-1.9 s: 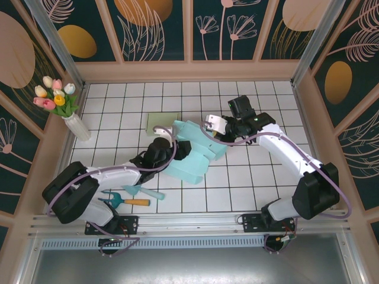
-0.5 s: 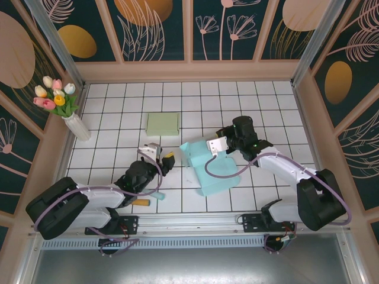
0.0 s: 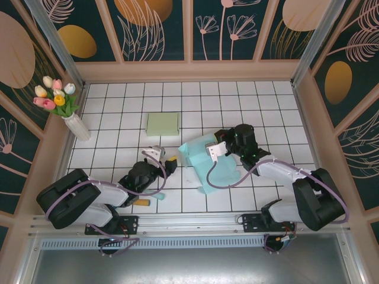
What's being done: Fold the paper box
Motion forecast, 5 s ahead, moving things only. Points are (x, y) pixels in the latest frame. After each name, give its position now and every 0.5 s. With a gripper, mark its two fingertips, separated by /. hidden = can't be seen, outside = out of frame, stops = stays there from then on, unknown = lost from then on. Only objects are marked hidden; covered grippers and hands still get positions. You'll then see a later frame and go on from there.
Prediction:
light blue paper box: (208, 161) (206, 158) (207, 158) (207, 158) (208, 158) (208, 157) (205, 157) (201, 157) stops
robot's left gripper: (165, 152)/(176, 157) (166, 152)/(176, 156) (172, 151)/(182, 155) (174, 150)/(183, 154) (182, 150)/(189, 153) (185, 146)/(193, 149) (181, 143)/(190, 143) (177, 143)/(181, 142) (176, 141)/(178, 141) (172, 141)/(180, 141) (173, 142)/(184, 143)

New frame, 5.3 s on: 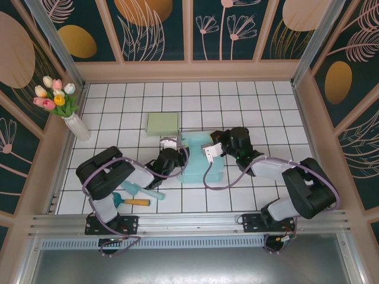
robot's left gripper: (175, 146)/(186, 147) (178, 141)/(180, 141) (174, 142)/(180, 142) (171, 141)/(182, 141) (174, 137)/(185, 138) (178, 137)/(182, 137) (177, 136)/(179, 136) (173, 136)/(179, 136) (171, 137)/(181, 137) (178, 137)/(181, 137) (176, 137)/(177, 137)

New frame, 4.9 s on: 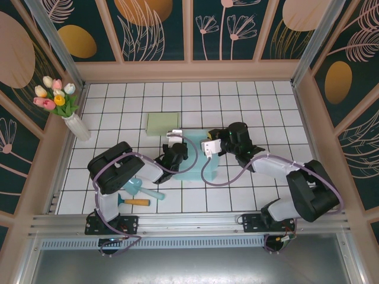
robot's right gripper: (209, 138)/(208, 134) (208, 133)/(218, 112) (218, 109)/(236, 110) (205, 126)/(219, 130) (198, 127)/(210, 131) (195, 128)/(207, 132) (196, 134)/(210, 137) (203, 131)/(216, 136) (197, 131)/(208, 135) (192, 137)/(203, 140) (202, 139)/(215, 141)

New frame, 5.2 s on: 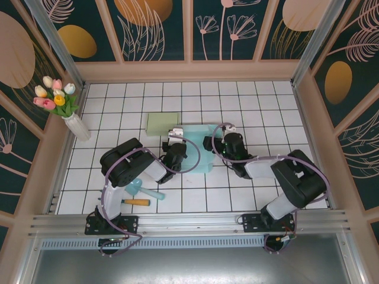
robot's right gripper: (206, 138)/(219, 139) (204, 140)/(216, 141) (191, 142)/(202, 140) (195, 140)/(207, 139) (225, 137)/(240, 139) (223, 146)/(237, 145) (234, 140)/(247, 142) (225, 140)/(239, 141) (219, 140)/(231, 139) (219, 132)/(233, 130) (235, 122)/(247, 109)

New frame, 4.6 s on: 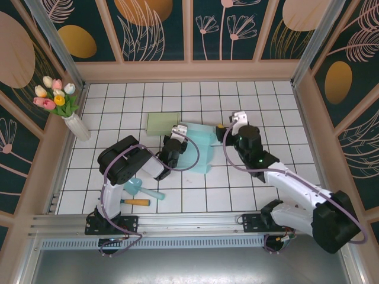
robot's right gripper: (220, 125)/(235, 122) (238, 123)/(248, 110) (231, 130)/(234, 118) (223, 131)/(224, 120) (217, 135)/(218, 124) (214, 138)/(215, 126) (211, 141)/(213, 128) (209, 144)/(213, 131) (207, 141)/(213, 130) (208, 135)/(214, 127) (207, 135)/(214, 130)

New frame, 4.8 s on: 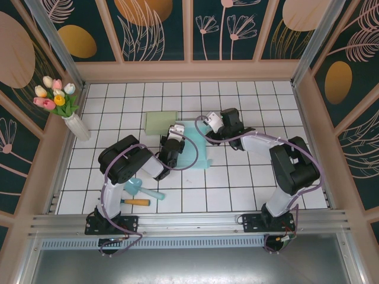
light blue paper box: (191, 144) (190, 145) (189, 146) (189, 146) (189, 146) (189, 146) (189, 145) (189, 144) (194, 143) (198, 141) (200, 141)
robot's left gripper: (174, 128)/(176, 128) (175, 127)/(176, 128) (176, 128)/(177, 128) (176, 128)/(177, 128) (176, 128)/(177, 128) (175, 127)/(176, 128) (175, 127)/(176, 127) (173, 126)/(175, 127) (176, 126)/(177, 127) (180, 124)/(182, 125) (181, 124)/(183, 125)
robot's right gripper: (207, 135)/(213, 128) (207, 139)/(214, 135) (207, 142)/(214, 138) (206, 142)/(213, 138) (206, 144)/(212, 140) (205, 142)/(211, 138) (204, 140)/(207, 138) (202, 138)/(206, 136) (207, 129)/(212, 129) (215, 126)/(219, 127) (216, 126)/(221, 129)

